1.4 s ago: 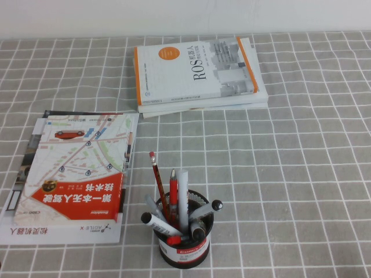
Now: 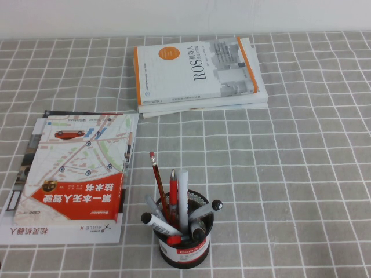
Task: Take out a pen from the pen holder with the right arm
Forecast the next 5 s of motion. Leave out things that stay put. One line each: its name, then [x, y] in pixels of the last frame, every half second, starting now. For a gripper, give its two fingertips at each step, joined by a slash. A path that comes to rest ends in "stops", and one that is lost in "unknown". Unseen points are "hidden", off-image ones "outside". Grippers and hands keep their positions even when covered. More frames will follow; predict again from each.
black right gripper: outside outside outside [330, 190]/[327, 202] [289, 200]/[279, 222] [248, 211]/[231, 242] [214, 218]/[193, 255] [203, 226]/[183, 259] [201, 214]/[184, 241] [199, 216]/[188, 235] [201, 213]/[192, 227]

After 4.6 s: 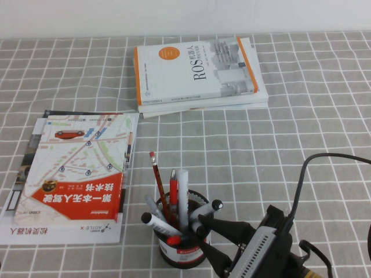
white marker with black cap: [196, 228] [197, 225] [197, 222] [198, 211] [205, 200] [230, 186] [306, 127] [283, 141] [269, 172] [266, 193] [270, 184]
black right gripper: [199, 217]/[189, 234] [201, 212]/[192, 226] [201, 208]/[192, 222] [206, 193]/[194, 207] [218, 177]/[204, 194] [241, 148]/[225, 164] [317, 82]/[297, 93] [296, 97]/[275, 108] [283, 126]/[268, 135] [275, 145]/[262, 151] [270, 140]/[258, 144]

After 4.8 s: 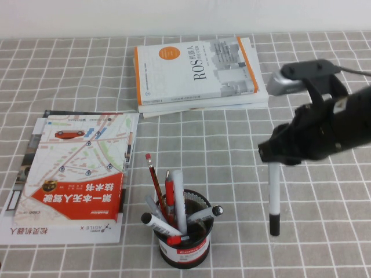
white marker with black cap: [274, 195] [265, 169] [259, 170] [255, 174] [252, 170] stops
black right gripper: [272, 147]/[260, 151] [267, 129]/[254, 133] [261, 135]/[248, 138] [257, 142]/[241, 143] [258, 123]/[240, 125] [285, 124]/[271, 123] [334, 180]/[326, 175] [352, 218]/[346, 214] outside outside outside

